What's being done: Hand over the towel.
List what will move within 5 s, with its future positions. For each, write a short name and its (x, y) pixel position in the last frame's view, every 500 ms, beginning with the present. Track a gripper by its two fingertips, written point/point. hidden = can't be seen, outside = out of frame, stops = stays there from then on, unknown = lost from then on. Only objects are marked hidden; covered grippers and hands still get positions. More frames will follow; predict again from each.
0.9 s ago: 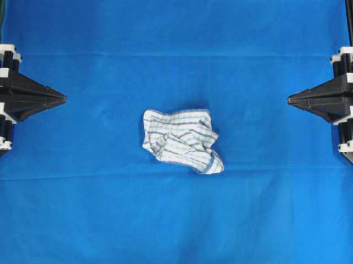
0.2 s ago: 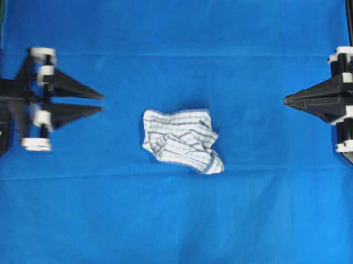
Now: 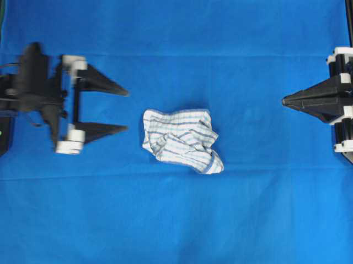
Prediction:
blue-striped white towel: (182, 139) (182, 139) (183, 139) (186, 138) (197, 119) (180, 110) (180, 110) (178, 110) (169, 112) (165, 114) (169, 112)
robot's left gripper: (129, 90)/(128, 130) (171, 113)/(172, 151) (179, 121)/(180, 156) (180, 134)/(180, 141) (182, 111)/(182, 120) (162, 100)/(162, 109) (162, 100)/(162, 109) (162, 100)/(162, 109) (162, 100)/(162, 109) (162, 100)/(162, 109) (163, 93)/(163, 111)
robot's right gripper: (280, 116)/(279, 103) (277, 117)/(276, 105) (274, 119)/(273, 106) (274, 119)/(272, 107) (274, 119)/(273, 106) (274, 119)/(272, 106) (258, 120)/(256, 106) (202, 153)/(196, 102) (167, 156)/(162, 105) (165, 140)/(163, 118) (170, 139)/(167, 116)

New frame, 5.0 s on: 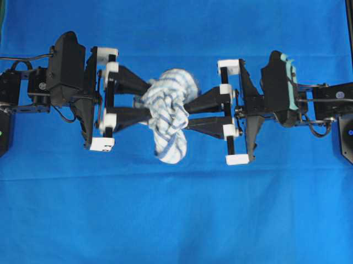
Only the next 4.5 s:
blue-striped white towel: (169, 112) (176, 107) (181, 105) (175, 105) (170, 105) (170, 104) (170, 105) (170, 108) stops
robot's left gripper: (163, 91)/(163, 112) (120, 68)/(117, 119) (98, 66)/(94, 118) (98, 66)/(94, 117) (98, 66)/(95, 118) (99, 67)/(95, 118) (99, 67)/(95, 118) (99, 67)/(95, 118) (94, 62)/(91, 114) (38, 57)/(35, 107)
robot's right gripper: (170, 139)/(168, 116) (193, 136)/(190, 113) (199, 134)/(196, 111) (171, 118)/(172, 101) (176, 127)/(177, 112) (177, 127)/(178, 112) (180, 127)/(183, 90) (206, 105)/(209, 58) (220, 107)/(222, 59) (287, 111)/(288, 63)

